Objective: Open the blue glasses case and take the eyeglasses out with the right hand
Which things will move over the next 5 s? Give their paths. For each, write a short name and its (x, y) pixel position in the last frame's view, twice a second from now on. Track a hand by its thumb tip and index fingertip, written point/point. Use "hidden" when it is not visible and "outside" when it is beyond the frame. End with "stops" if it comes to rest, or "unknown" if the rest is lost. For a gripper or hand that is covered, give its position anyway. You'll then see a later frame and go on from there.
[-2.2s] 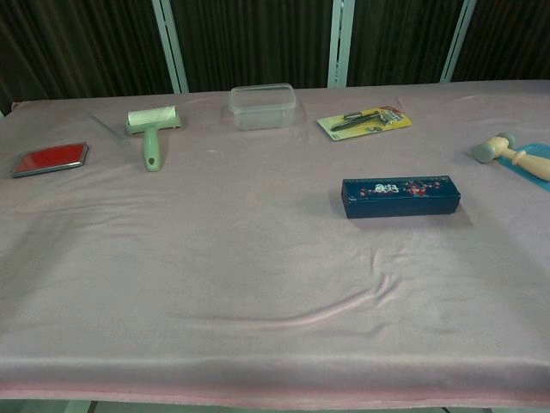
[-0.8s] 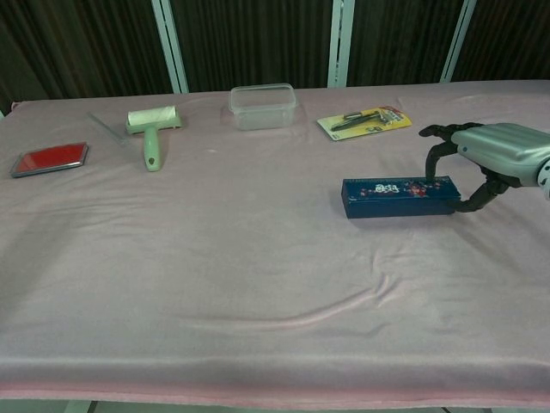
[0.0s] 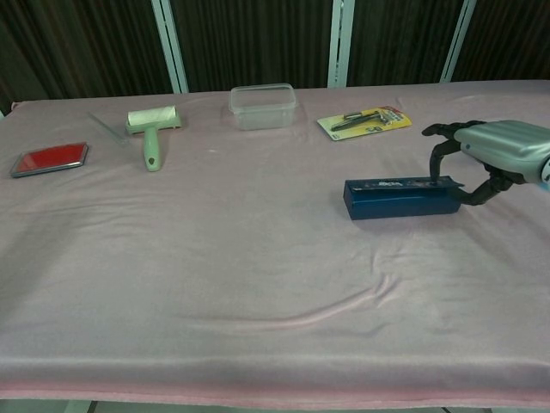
blue glasses case: (403, 198) (399, 196) (399, 195) (398, 192) (396, 189) (395, 189) (393, 192) (384, 196) (388, 206) (407, 219) (426, 211)
thin-framed eyeglasses: hidden hidden hidden hidden hidden hidden hidden hidden hidden (428, 214) (439, 198)
right robot hand: (448, 192)/(434, 181) (430, 173)/(422, 166) (411, 158)/(405, 153) (408, 141)/(397, 128) (444, 174)/(415, 152) (417, 197)/(384, 175) (382, 210)/(355, 190) (380, 226)/(354, 206) (421, 243)/(387, 215) (480, 252)/(438, 213) (493, 218)/(462, 200)

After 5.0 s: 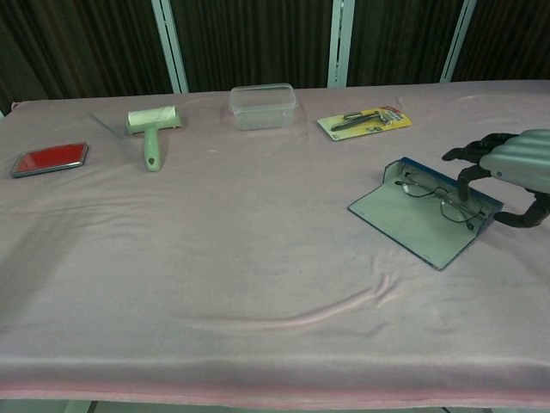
blue glasses case: (427, 211) (403, 185) (403, 185) (403, 185) (401, 187) (396, 191) (395, 199) (397, 201) (406, 193) (411, 188) (411, 190)
thin-framed eyeglasses: (440, 197) (414, 173) (414, 173) (414, 173) (412, 174) (406, 178) (403, 184) (403, 184) (403, 175) (402, 170) (401, 171)
right robot hand: (494, 216)/(464, 200) (437, 182)/(413, 165) (457, 171)/(436, 141) (442, 178)/(429, 153) (438, 181)/(430, 163) (432, 180)/(423, 162) (431, 184)/(421, 167) (432, 180)/(421, 165) (432, 167)/(416, 149) (435, 165)/(411, 140) (430, 172)/(408, 147)

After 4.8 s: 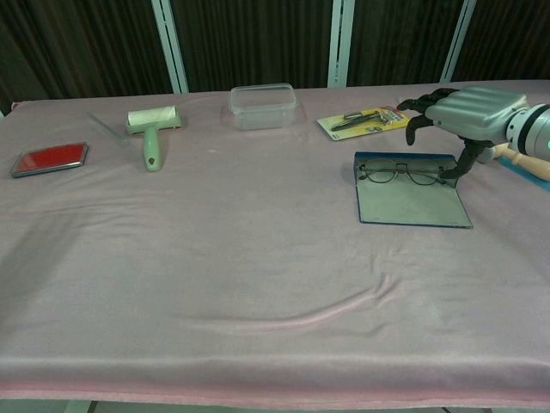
blue glasses case: (411, 190) (411, 190) (411, 190) (410, 191) (410, 188) (411, 180) (417, 172) (424, 173) (419, 170) (416, 172) (417, 176)
thin-framed eyeglasses: (401, 171) (401, 171) (401, 171) (401, 172) (400, 168) (399, 159) (404, 152) (408, 157) (405, 151) (405, 152) (406, 193)
right robot hand: (439, 176)/(410, 145) (416, 166)/(404, 151) (409, 162)/(402, 151) (408, 163)/(404, 154) (406, 159)/(403, 151) (404, 148)/(401, 139) (411, 139)/(407, 127) (415, 141)/(410, 129) (414, 133)/(410, 120) (415, 132)/(411, 119) (416, 137)/(413, 124)

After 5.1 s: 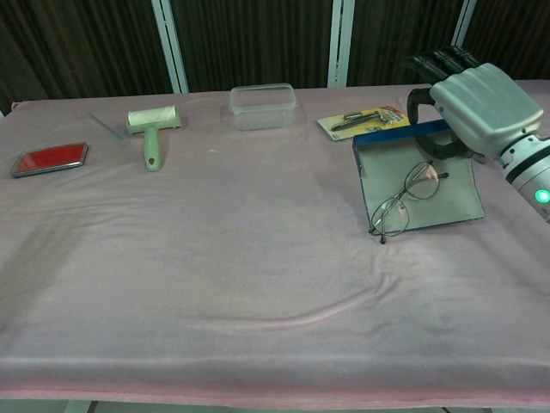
blue glasses case: (418, 176) (427, 173) (438, 168) (447, 174) (449, 179) stops
thin-framed eyeglasses: (407, 200) (432, 226) (434, 228) (434, 228) (434, 228) (434, 228) (434, 228) (434, 228) (434, 228) (435, 229) (408, 215)
right robot hand: (416, 138)/(413, 125) (429, 134)/(426, 122) (439, 135)/(428, 114) (450, 153)/(431, 109) (450, 172)/(431, 122) (446, 186)/(428, 166) (450, 208)/(440, 199) (442, 223)/(436, 215) (435, 224)/(428, 219) (432, 222)/(429, 220) (407, 210)/(404, 208)

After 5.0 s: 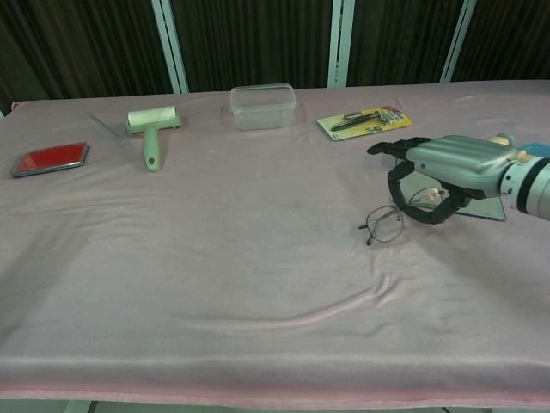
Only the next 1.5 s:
thin-framed eyeglasses: (406, 214) (313, 206) (275, 212) (275, 212)
right robot hand: (406, 209)/(402, 207) (313, 201)/(309, 197) (281, 201)/(268, 179) (311, 183)/(284, 123)

